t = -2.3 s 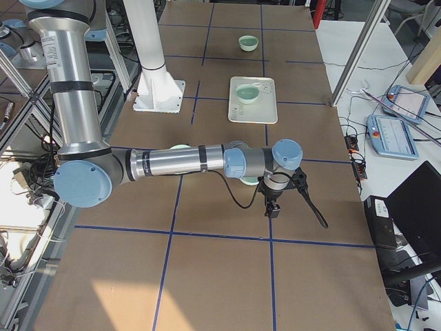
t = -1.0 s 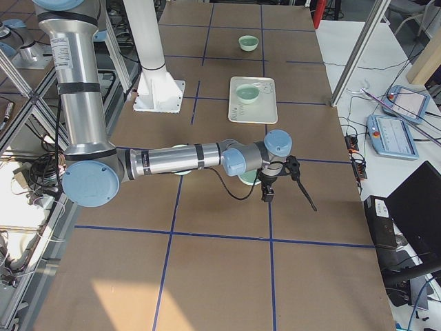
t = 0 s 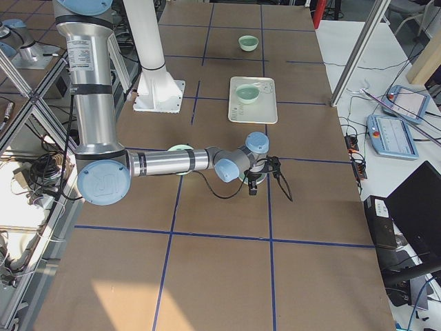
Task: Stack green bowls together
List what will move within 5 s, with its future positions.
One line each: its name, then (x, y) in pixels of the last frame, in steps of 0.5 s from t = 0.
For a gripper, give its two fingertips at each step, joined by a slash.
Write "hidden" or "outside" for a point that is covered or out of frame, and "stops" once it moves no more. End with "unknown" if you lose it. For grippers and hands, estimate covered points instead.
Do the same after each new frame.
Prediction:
green bowl: (252, 174) (252, 169) (255, 139) (254, 111) (250, 90) (248, 87) (248, 89) (247, 91) hidden hidden (247, 91)
robot's left gripper: outside outside outside outside outside outside outside outside outside (250, 11)/(248, 14) (248, 22)/(247, 27)
robot's right gripper: (250, 177)/(251, 193) (250, 182)/(251, 186) (254, 151)/(254, 152) (245, 103)/(245, 104) (244, 90)/(244, 91) (244, 92)/(244, 93) (244, 93)/(244, 94) (245, 95)/(245, 96) (247, 90)/(244, 99) (259, 93)/(253, 108) (259, 110)/(255, 126)

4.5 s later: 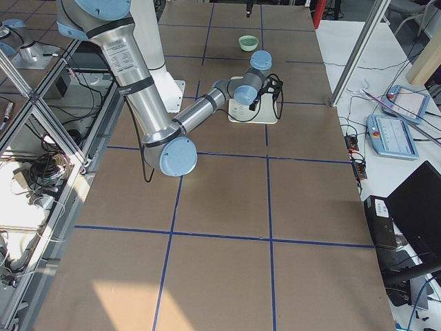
green bowl: (248, 43) (248, 43) (247, 43) (246, 44) (245, 44) (247, 56) (249, 70) (249, 77) (249, 83) (248, 86) (248, 87)
robot's left gripper: (250, 12)/(248, 15) (248, 22)/(247, 27) (248, 30)/(247, 35) (247, 36)/(245, 40) (246, 40)/(246, 41) (254, 39)/(254, 39) (248, 64)/(248, 65) (245, 77)/(245, 77) (247, 78)/(247, 78) (245, 78)/(247, 81) (249, 58)/(251, 61)
robot's right gripper: (259, 94)/(253, 109) (259, 110)/(255, 126) (259, 112)/(255, 129) (259, 113)/(255, 129) (259, 113)/(255, 129) (259, 113)/(255, 129) (259, 124)/(256, 141) (258, 132)/(255, 149) (257, 132)/(255, 150) (257, 133)/(255, 150) (262, 136)/(259, 154)

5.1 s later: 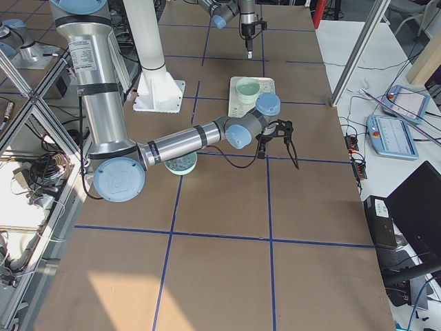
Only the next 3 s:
robot's left gripper: (250, 52)/(251, 55) (256, 16)/(252, 20) outside outside outside outside outside
robot's right gripper: (263, 139)/(261, 157) (272, 167)/(273, 187) (269, 188)/(274, 211) (267, 191)/(271, 214) (266, 192)/(271, 215) (265, 186)/(271, 209) (265, 179)/(271, 201)

